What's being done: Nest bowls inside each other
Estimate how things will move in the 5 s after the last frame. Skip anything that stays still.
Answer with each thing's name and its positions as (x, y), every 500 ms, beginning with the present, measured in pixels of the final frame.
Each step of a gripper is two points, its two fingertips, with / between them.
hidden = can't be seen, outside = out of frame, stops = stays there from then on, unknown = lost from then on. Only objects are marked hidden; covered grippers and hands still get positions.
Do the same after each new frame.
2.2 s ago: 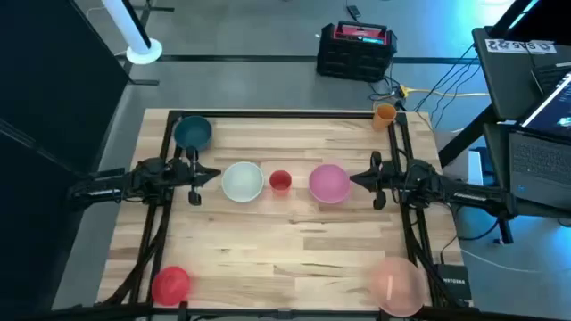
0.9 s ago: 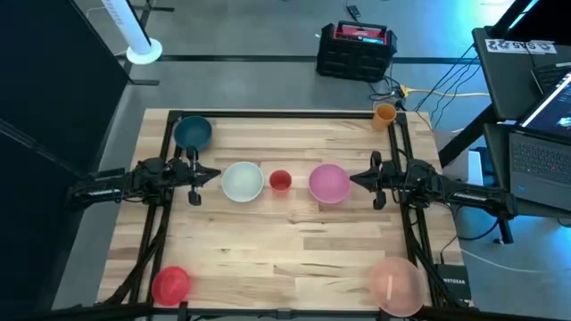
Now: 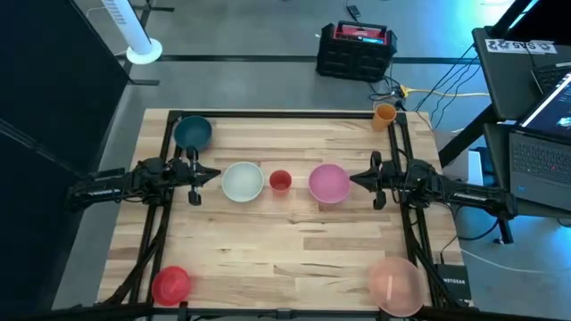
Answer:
robot's left gripper: (221, 172)/(221, 172) (215, 158)/(215, 158) (197, 133)/(197, 134) (202, 111)/(208, 116) (208, 121)/(215, 127) (206, 135)/(213, 139) (210, 142)/(211, 143) (230, 149)/(230, 149) (240, 185)/(240, 185) (244, 192)/(244, 192) (246, 194)/(246, 194)

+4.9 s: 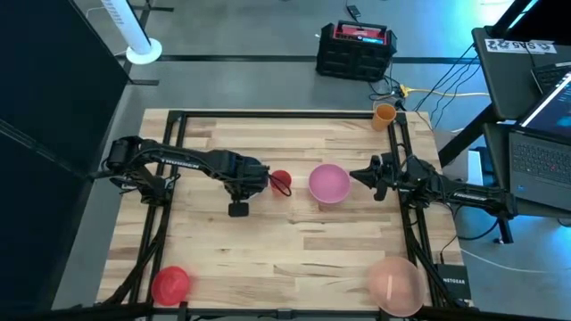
pink bowl: (329, 184) (329, 184) (329, 184) (329, 184) (329, 184) (326, 181) (309, 166) (279, 168) (246, 174) (241, 175) (241, 175)
robot's left gripper: (246, 194)/(246, 194) (245, 190)/(245, 192) (248, 173)/(249, 181) (232, 133)/(235, 141) (206, 111)/(211, 119) stops
robot's right gripper: (350, 173)/(350, 173) (351, 172)/(351, 172) (355, 170)/(355, 169) (345, 171)/(349, 165) (338, 170)/(343, 163) (333, 170)/(337, 165) (319, 158)/(319, 158) (274, 138)/(274, 138) (243, 156)/(243, 156) (243, 161)/(244, 160) (245, 161)/(247, 157)

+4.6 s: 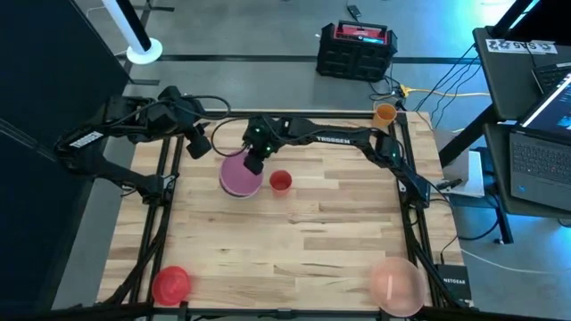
red bowl: (170, 285) (170, 285) (170, 285) (170, 285) (170, 285) (170, 285) (170, 285) (178, 279) (216, 247) (237, 173) (235, 172)
robot's left gripper: (204, 114)/(208, 121) (204, 114)/(208, 121) (209, 133)/(211, 141) (203, 184)/(202, 192) (187, 237)/(184, 244) (175, 266)/(172, 273) (183, 265)/(179, 273) (186, 269)/(184, 273) (221, 236)/(221, 236) (230, 160)/(230, 160) (228, 159)/(228, 159)
robot's right gripper: (244, 160)/(245, 159) (245, 163)/(247, 158) (241, 152)/(244, 145) (262, 123)/(263, 112) (312, 97)/(314, 85) (331, 90)/(334, 77) (332, 90)/(334, 77) (331, 90)/(334, 77) (337, 106)/(340, 94) (340, 124)/(343, 113) (330, 130)/(333, 120)

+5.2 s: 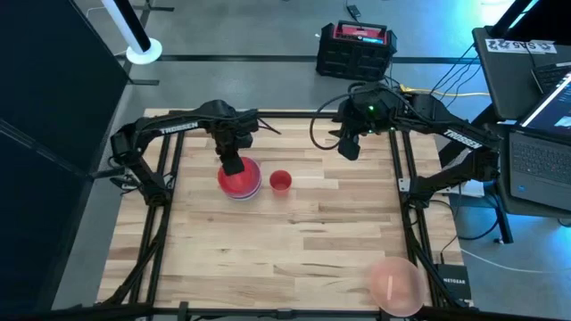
orange cup: hidden hidden hidden (384, 117) (384, 117) (384, 117) (384, 117) (381, 115) (350, 122) (305, 144) (287, 164)
robot's left gripper: (230, 161)/(230, 161) (232, 162)/(233, 164) (224, 154)/(226, 160) (226, 117)/(230, 125) (213, 105)/(217, 114) (207, 100)/(211, 109) (206, 101)/(210, 110) (204, 103)/(208, 112) (204, 104)/(208, 112) stops
robot's right gripper: (330, 130)/(333, 119) (331, 129)/(335, 119) (332, 127)/(335, 117) (363, 102)/(371, 94) (362, 111)/(370, 106) (375, 113)/(383, 109) (372, 118)/(380, 114) (369, 124)/(373, 121) (345, 121)/(346, 120) (307, 151)/(307, 151) (292, 170)/(292, 170)

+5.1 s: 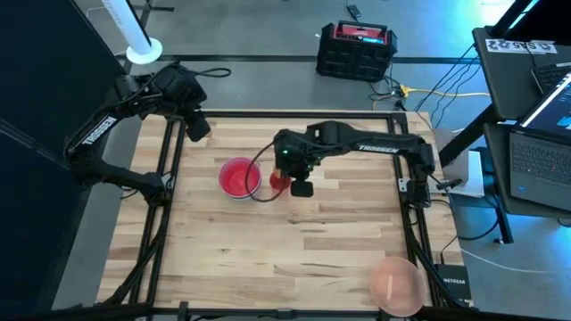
orange cup: (285, 168) (281, 173) hidden hidden hidden hidden hidden hidden hidden (283, 182) hidden
robot's right gripper: (290, 174)/(290, 174) (286, 179)/(286, 179) (284, 185)/(284, 185) (282, 188)/(282, 185) (276, 183)/(276, 179) (281, 186)/(281, 184) (291, 184)/(291, 183) (289, 183)/(289, 182) (290, 183)/(289, 178) (289, 196)/(288, 190) (288, 196)/(286, 190)

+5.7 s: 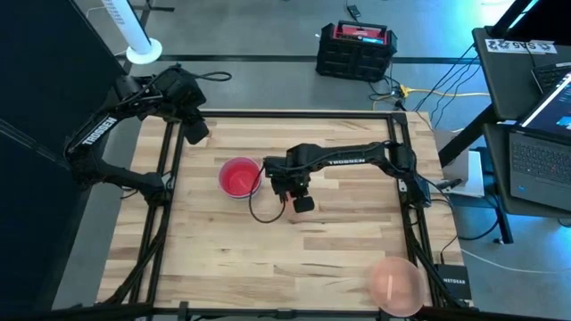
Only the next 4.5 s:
robot's left gripper: (198, 111)/(203, 119) (196, 113)/(201, 121) (196, 113)/(201, 121) (197, 112)/(202, 120) (219, 130)/(220, 139) (244, 171)/(242, 180) (244, 189)/(243, 197) stops
robot's right gripper: (298, 194)/(297, 191) (315, 185)/(315, 185) (323, 190)/(323, 188) (326, 193)/(325, 188) (318, 170)/(319, 163) (343, 124)/(347, 116) (357, 126)/(361, 119) (359, 131)/(362, 123) stops

